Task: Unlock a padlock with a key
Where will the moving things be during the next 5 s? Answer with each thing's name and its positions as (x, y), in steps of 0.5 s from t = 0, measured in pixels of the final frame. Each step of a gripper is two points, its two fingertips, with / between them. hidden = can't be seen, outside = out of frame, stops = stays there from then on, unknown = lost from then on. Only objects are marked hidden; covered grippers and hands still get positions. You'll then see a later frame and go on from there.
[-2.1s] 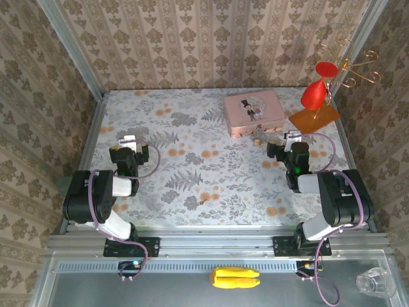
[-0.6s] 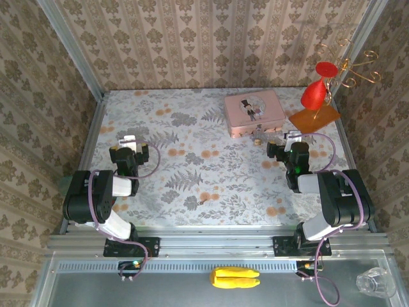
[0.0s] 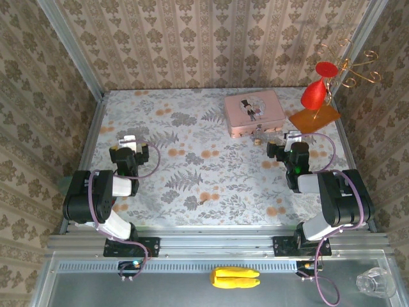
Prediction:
robot's left gripper: (117, 146)/(140, 143) (119, 146)/(141, 143) (113, 139)/(136, 131) (119, 153)/(134, 141) (144, 162)/(165, 156) (140, 169)/(161, 162) stops
robot's right gripper: (272, 141)/(294, 141) (272, 142)/(294, 141) (282, 126)/(304, 132) (262, 137)/(282, 143) (222, 167)/(244, 168) (203, 189)/(217, 190) (196, 197)/(206, 198) (195, 201)/(204, 202) (198, 204)/(202, 204) (199, 203)/(199, 203) (201, 200)/(202, 200)

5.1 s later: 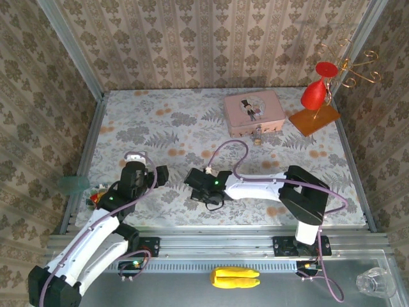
small key: hidden (201, 176) (205, 169) (206, 165) (204, 165) (203, 165) hidden hidden hidden hidden (222, 166)
robot's left gripper: (140, 169)/(162, 165) (160, 166)/(176, 165) (181, 163)/(191, 170) (199, 156)/(206, 167) (204, 163)/(207, 170) (204, 164)/(205, 167) (203, 161)/(203, 161) (193, 144)/(194, 144) (193, 146)/(194, 147) (212, 145)/(212, 145) (220, 162)/(220, 163)
robot's right gripper: (199, 195)/(199, 195) (200, 175)/(201, 175) (208, 157)/(208, 157) (204, 155)/(204, 155) (202, 157)/(202, 157) (203, 159)/(203, 159) (206, 159)/(208, 159) (229, 159)/(239, 155) (228, 160)/(236, 163) (227, 165)/(231, 171) (224, 162)/(226, 168)

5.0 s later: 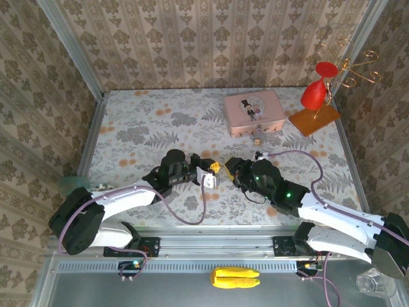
pink tin case: (254, 113) (254, 113) (254, 113) (254, 113) (254, 113) (254, 113) (254, 113) (254, 113) (254, 113) (236, 114) (201, 117)
small key: (222, 166) (223, 167) (223, 167) (243, 158) (259, 155) (275, 160) (280, 161) (282, 162) (282, 162) (276, 161) (260, 161)
robot's left gripper: (220, 162)/(220, 163) (222, 164)/(222, 164) (222, 162)/(222, 164) (203, 136)/(213, 147) (196, 142)/(208, 143) (235, 143)/(249, 144) (251, 137)/(263, 138) (259, 134)/(269, 134) (263, 134)/(265, 134) (242, 133)/(244, 133) (201, 137)/(203, 137)
robot's right gripper: (224, 162)/(225, 168) (222, 165)/(224, 169) (224, 167)/(224, 167) (247, 159)/(248, 159) (261, 160)/(262, 160) (279, 165)/(279, 165) (282, 168)/(282, 168) (284, 167)/(284, 167) (284, 167)/(284, 167) (279, 166)/(279, 165) (263, 164)/(263, 164)

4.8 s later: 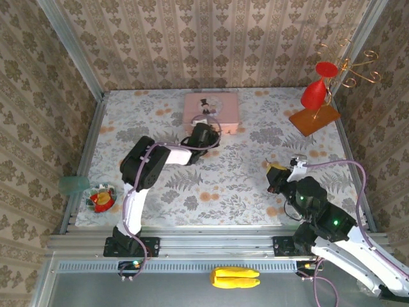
pink tin case: (212, 113) (185, 123) (191, 131) (194, 132) (193, 132) (192, 130) stops
small key: (267, 161) (251, 161) (239, 169) (231, 176) (222, 177) (216, 169) (216, 165) stops
robot's left gripper: (216, 134)/(218, 133) (197, 145)/(199, 144) (211, 155)/(213, 154) (211, 155)/(213, 155) (211, 153)/(212, 152) (211, 151)/(212, 150) stops
robot's right gripper: (268, 165)/(269, 165) (252, 164)/(253, 164) (241, 172)/(241, 172) (232, 178)/(232, 178) (221, 178)/(221, 178) (218, 170)/(218, 170) (218, 166)/(218, 166) stops

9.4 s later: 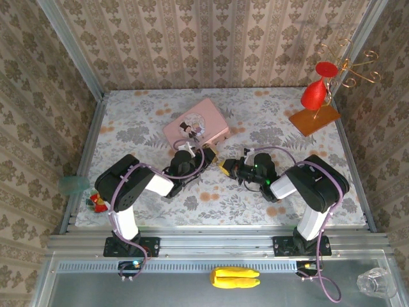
pink tin case: (197, 127) (198, 129) (199, 130) (200, 132) (200, 132) (199, 132) (200, 133) (201, 134) stops
small brass padlock: (215, 158) (215, 160) (214, 162) (214, 164) (213, 164) (213, 164) hidden hidden (215, 166) stops
small key: (217, 164) (220, 164) (222, 165) (225, 166) (219, 177) (214, 181) (212, 177) (212, 173) stops
robot's left gripper: (216, 151)/(217, 150) (217, 152)/(218, 150) (217, 155)/(218, 153) (215, 156)/(216, 154) (214, 155)/(215, 154) (214, 156)/(215, 155) (214, 157)/(216, 155) (215, 158)/(216, 157) stops
robot's right gripper: (219, 164)/(219, 164) (219, 163)/(219, 164) (219, 165)/(220, 167) (225, 163)/(229, 166) (220, 181)/(226, 176) (215, 182)/(221, 175) (213, 175)/(217, 170) (213, 173)/(217, 169) (215, 172)/(216, 171) stops

